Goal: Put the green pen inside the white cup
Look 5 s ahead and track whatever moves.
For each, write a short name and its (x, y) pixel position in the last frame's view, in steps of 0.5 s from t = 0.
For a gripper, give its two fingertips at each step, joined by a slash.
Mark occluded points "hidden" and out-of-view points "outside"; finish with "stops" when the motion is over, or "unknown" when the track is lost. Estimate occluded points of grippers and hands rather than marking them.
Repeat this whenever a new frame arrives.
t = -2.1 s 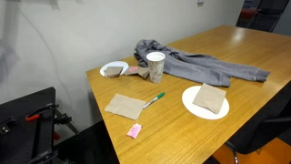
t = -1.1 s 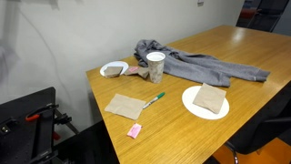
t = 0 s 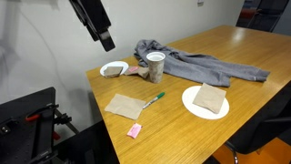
gripper: (111, 48)/(99, 40) (134, 74)/(119, 63) (141, 83)/(127, 72) (147, 87)/(132, 78) (152, 94)/(137, 84) (154, 96)/(139, 87) (153, 97)/(139, 88) (156, 99)/(142, 90) (158, 101)/(144, 92) (164, 99)/(150, 91) (166, 99)/(156, 93)

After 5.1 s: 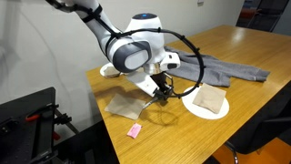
green-capped marker pen: (154, 101) (155, 100) (156, 96) (160, 83) (164, 66) (167, 50) (168, 45) (167, 42) (169, 43) (169, 34) (166, 29)
gripper: (166, 99)/(157, 93) (164, 96)/(161, 95) (165, 93)/(163, 92) (172, 81)/(169, 80) (178, 61)/(175, 60) (182, 42)/(179, 42) (182, 35)/(179, 35) (182, 36)/(179, 36) (179, 34)/(176, 34) (175, 23)/(172, 23) (169, 21)/(166, 21)

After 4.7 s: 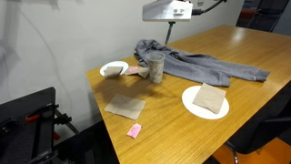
green-capped marker pen: (169, 31) (164, 28) (158, 25) (153, 23) (153, 24) (155, 27) (156, 29) (154, 30) (153, 31) (152, 34) (151, 41)
gripper: (174, 22)/(171, 22) (167, 20)/(163, 20) (159, 16)/(156, 16) (151, 10)/(148, 11) (152, 15)/(149, 16) (155, 17)/(152, 18) (156, 19)/(153, 19) (155, 16)/(152, 17) (154, 17)/(151, 18) (150, 24)/(147, 25) (149, 31)/(146, 32)

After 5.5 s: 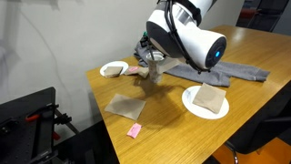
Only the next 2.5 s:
green-capped marker pen: (150, 47) (150, 53) hidden hidden hidden hidden
gripper: (147, 37)/(145, 38) (148, 43)/(145, 44) (152, 45)/(145, 48) (158, 40)/(142, 47) (159, 24)/(142, 33) outside/(137, 7)

